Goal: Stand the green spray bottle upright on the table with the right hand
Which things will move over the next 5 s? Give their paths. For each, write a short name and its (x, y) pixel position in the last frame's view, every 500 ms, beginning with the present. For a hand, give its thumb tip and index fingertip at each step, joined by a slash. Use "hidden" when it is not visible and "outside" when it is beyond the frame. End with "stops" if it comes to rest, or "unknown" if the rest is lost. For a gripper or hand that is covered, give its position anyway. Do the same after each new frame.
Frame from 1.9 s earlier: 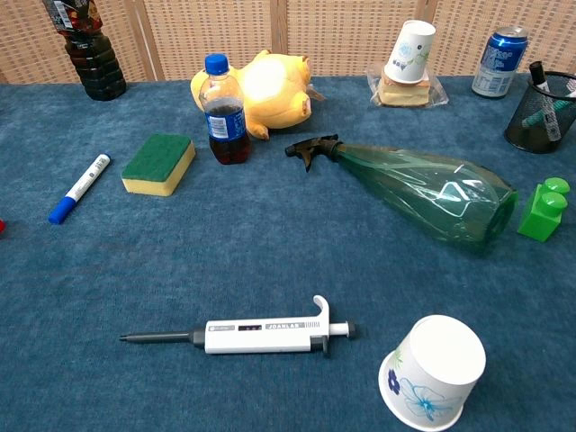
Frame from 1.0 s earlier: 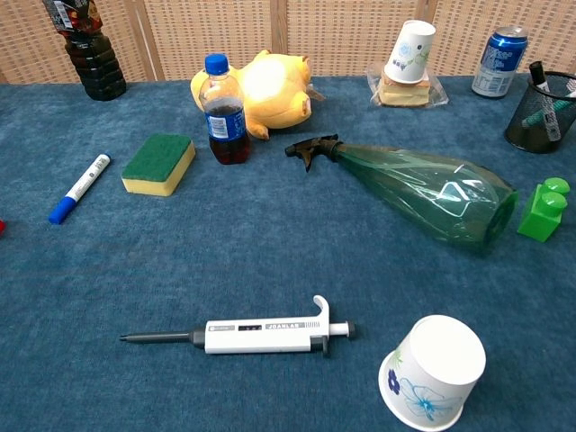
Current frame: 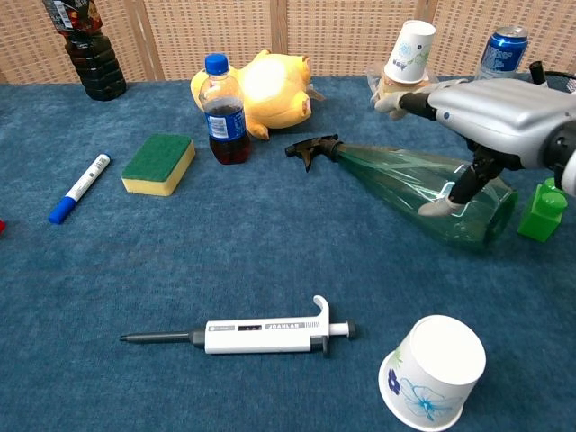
green spray bottle: (423, 187) (423, 167) (422, 169) (421, 170) (421, 170) (421, 170) (415, 174) (408, 163) (387, 106) (378, 71) (394, 85)
right robot hand: (419, 212)/(376, 106) (462, 175)/(419, 81) (447, 203)/(390, 107) (406, 208)/(356, 132) (368, 203)/(332, 145) (370, 201)/(343, 153) (367, 200)/(351, 166) (351, 173)/(342, 139) (337, 66)/(347, 30) (387, 21)/(398, 0) (389, 26)/(408, 0)

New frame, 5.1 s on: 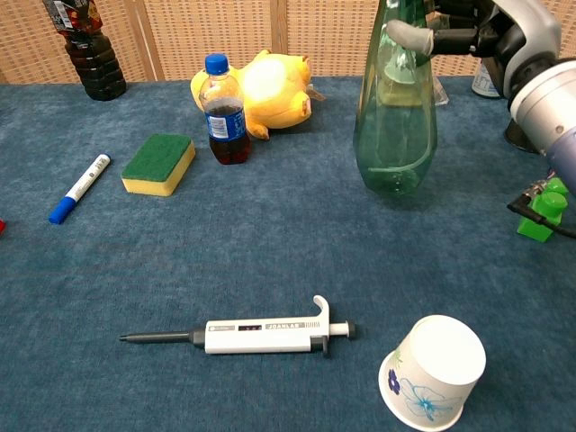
green spray bottle: (397, 88) (408, 101) (414, 107) (419, 108) (422, 107) (421, 107) (422, 107) (425, 105) (428, 104) (432, 106) (433, 106)
right robot hand: (389, 27)/(409, 0) (398, 55)/(419, 3) (406, 66)/(430, 14) (415, 70)/(441, 17) (420, 70)/(447, 16) (420, 71)/(447, 16) (420, 71)/(447, 16) (427, 67)/(451, 19) (437, 53)/(457, 17) (447, 37)/(466, 10) (484, 29)/(483, 5)

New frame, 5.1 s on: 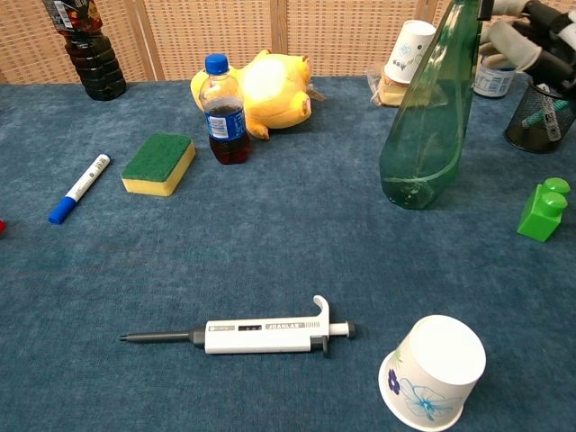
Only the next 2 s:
right robot hand: (492, 28)/(487, 4) (569, 58)/(558, 68) outside outside outside

